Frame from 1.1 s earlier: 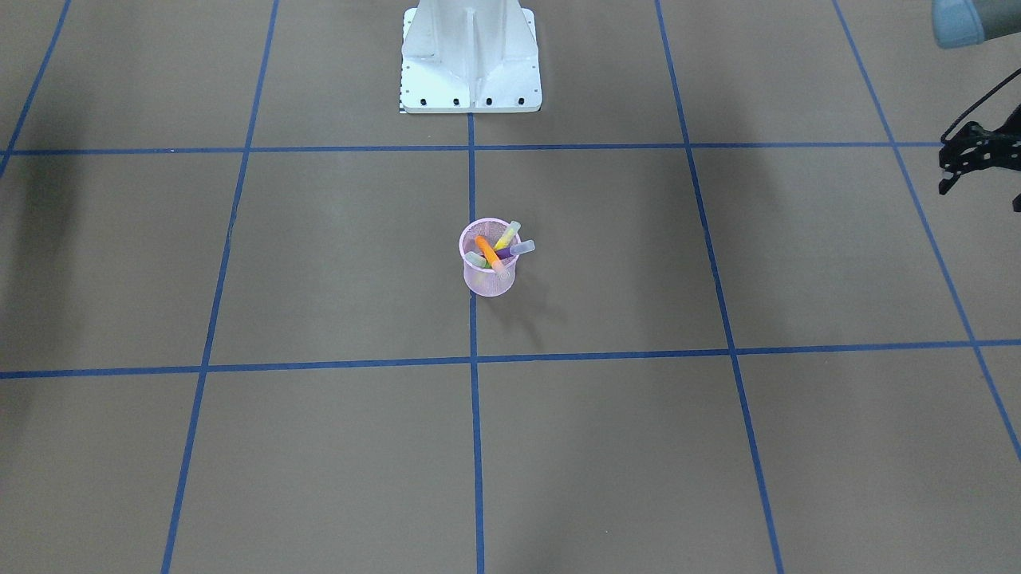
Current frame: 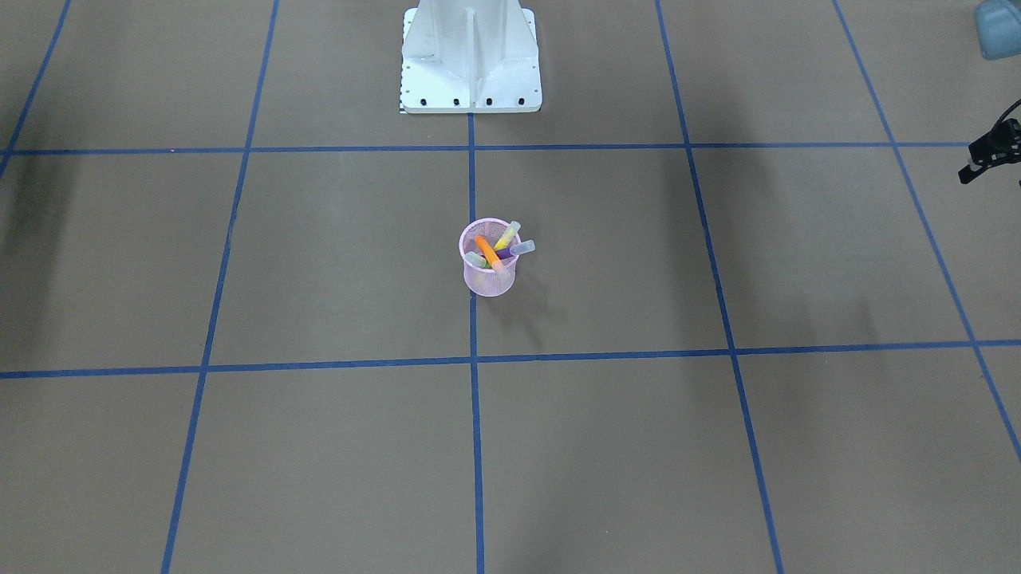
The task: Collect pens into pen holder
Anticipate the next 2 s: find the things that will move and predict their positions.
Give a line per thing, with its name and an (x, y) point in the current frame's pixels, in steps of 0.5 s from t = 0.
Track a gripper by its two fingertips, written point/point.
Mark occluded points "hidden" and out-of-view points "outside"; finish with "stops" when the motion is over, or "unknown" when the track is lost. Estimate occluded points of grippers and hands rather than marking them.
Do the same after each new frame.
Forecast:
robot's left gripper: (1019, 190)/(963, 180) outside/(987, 176) stops

